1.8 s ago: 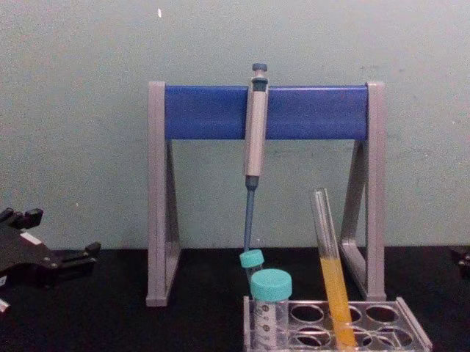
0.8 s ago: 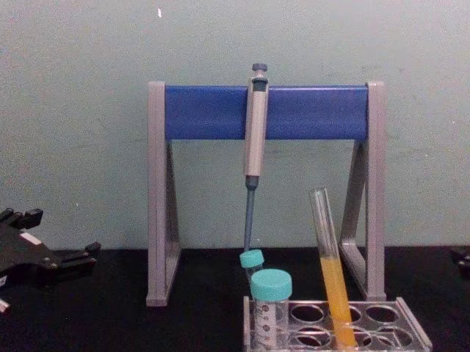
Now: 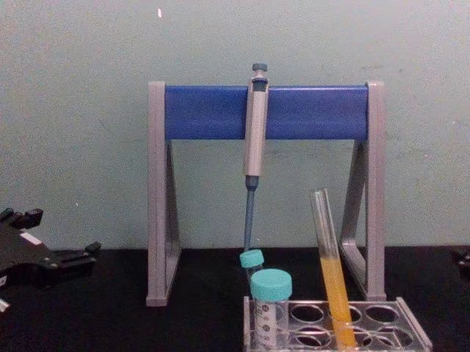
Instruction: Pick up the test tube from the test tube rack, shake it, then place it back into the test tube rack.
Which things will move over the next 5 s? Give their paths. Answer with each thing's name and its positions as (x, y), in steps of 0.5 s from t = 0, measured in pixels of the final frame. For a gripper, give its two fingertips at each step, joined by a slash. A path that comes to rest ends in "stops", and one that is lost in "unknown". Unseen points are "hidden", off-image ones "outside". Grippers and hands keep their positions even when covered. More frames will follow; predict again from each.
robot's right gripper: (459, 253)/outside (459, 253)/outside (459, 253)/outside (459, 253)/outside (443, 251)/outside (401, 269)/(444, 242) (352, 288)/(389, 256) (316, 279)/(353, 250) (302, 280)/(340, 253) (300, 285)/(337, 257) (301, 284)/(337, 257)

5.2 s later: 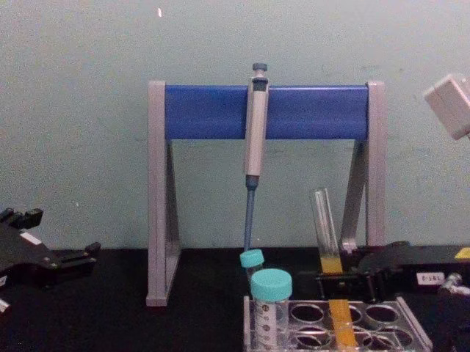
glass test tube with orange liquid: (333, 276) (332, 276) (332, 276) (340, 267) (350, 241) (354, 199) (350, 154) (350, 150) (375, 162) (346, 179) (336, 174)
robot's right gripper: (303, 281)/(334, 258) (314, 274)/(326, 264) (317, 272)/(325, 266) (322, 261)/(331, 255) (333, 239)/(343, 234) (339, 194)/(349, 189) (334, 145)/(344, 141) (329, 141)/(339, 138) (373, 156)/(383, 152) (337, 178)/(347, 173) (320, 166)/(331, 162)

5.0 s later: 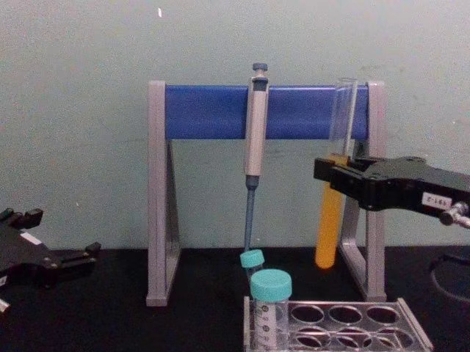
glass test tube with orange liquid: (336, 174) (358, 179) (388, 204) (331, 208) (344, 180) (351, 180) (375, 186) (372, 199) (340, 202) (341, 187) (354, 187)
robot's right gripper: (320, 166)/(331, 162) (341, 170)/(352, 166) (372, 195)/(382, 190) (316, 201)/(326, 196) (329, 172)/(339, 168) (337, 172)/(347, 168) (351, 172)/(362, 168) (373, 193)/(384, 188) (308, 191)/(319, 186) (331, 178)/(342, 174) (340, 177)/(351, 173)

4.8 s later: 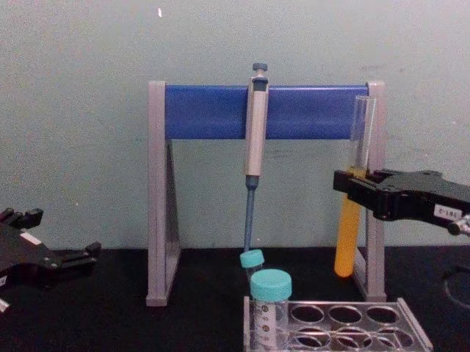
glass test tube with orange liquid: (354, 187) (354, 186) (355, 185) (357, 182) (361, 191) (361, 211) (359, 224) (356, 239) (354, 257) (351, 272) (349, 274)
robot's right gripper: (340, 178)/(351, 175) (339, 175)/(351, 171) (338, 175)/(350, 171) (343, 174)/(354, 170) (347, 179)/(358, 175) (345, 203)/(356, 198) (345, 214)/(356, 210) (339, 232)/(350, 227) (339, 249)/(350, 243) (335, 265)/(346, 259) (332, 272)/(343, 267)

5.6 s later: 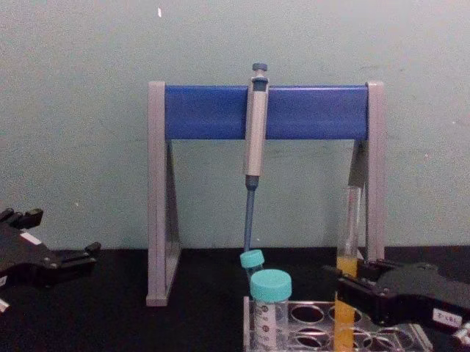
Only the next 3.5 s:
robot's right gripper: (328, 274)/(345, 265) (316, 280)/(355, 260) (321, 277)/(368, 253) (421, 251)/outside (437, 302)/outside (423, 319)/outside stops

